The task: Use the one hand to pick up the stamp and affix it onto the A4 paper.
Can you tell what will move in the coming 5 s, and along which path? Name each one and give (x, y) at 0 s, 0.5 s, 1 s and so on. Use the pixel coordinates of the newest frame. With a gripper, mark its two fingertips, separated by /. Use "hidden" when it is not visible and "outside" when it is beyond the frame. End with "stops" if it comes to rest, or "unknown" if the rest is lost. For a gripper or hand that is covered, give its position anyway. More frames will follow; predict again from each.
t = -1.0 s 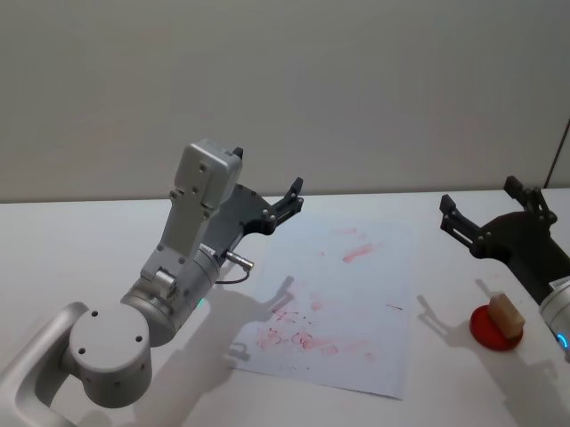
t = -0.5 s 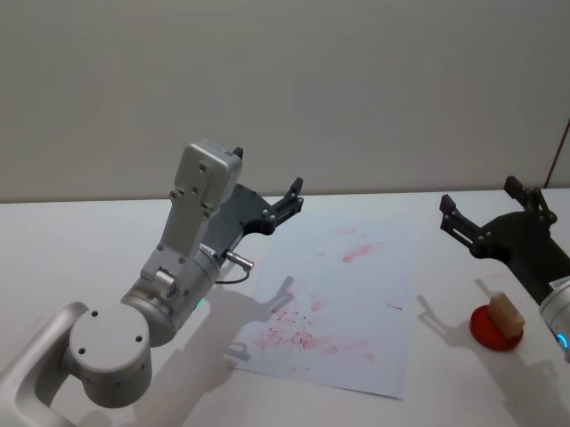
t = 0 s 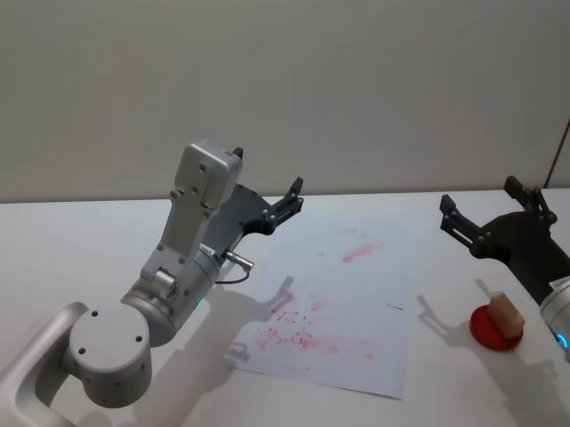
wooden block stamp: (506, 317) (506, 317) (506, 317) (506, 317) (506, 317) (506, 317) (506, 317) (507, 316) (480, 296) (434, 263) (388, 250)
robot's right gripper: (445, 204)/(505, 186) (445, 204)/(505, 186) (449, 210)/(510, 191) (482, 246)/(544, 227) (489, 292)/(548, 271) (480, 319)/(536, 296) (481, 327)/(529, 307) (493, 324)/(516, 315) (494, 317)/(506, 311) (440, 265)/(451, 260) (380, 258)/(391, 251)

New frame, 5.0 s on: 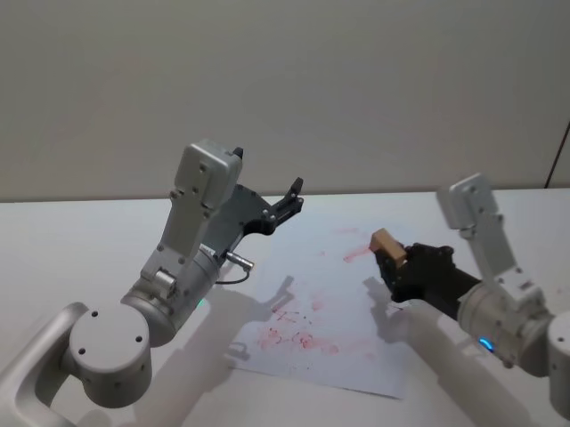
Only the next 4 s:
wooden block stamp: (388, 250) (367, 274) (361, 284) (364, 278) (384, 220) (446, 220) (491, 267) (502, 299) (499, 310)
robot's right gripper: (380, 258)/(391, 251) (359, 283)/(369, 276) (354, 294)/(365, 288) (358, 290)/(369, 285) (368, 219)/(379, 216) (438, 220)/(450, 218) (487, 279)/(500, 276) (496, 308)/(508, 304) (485, 323)/(502, 317)

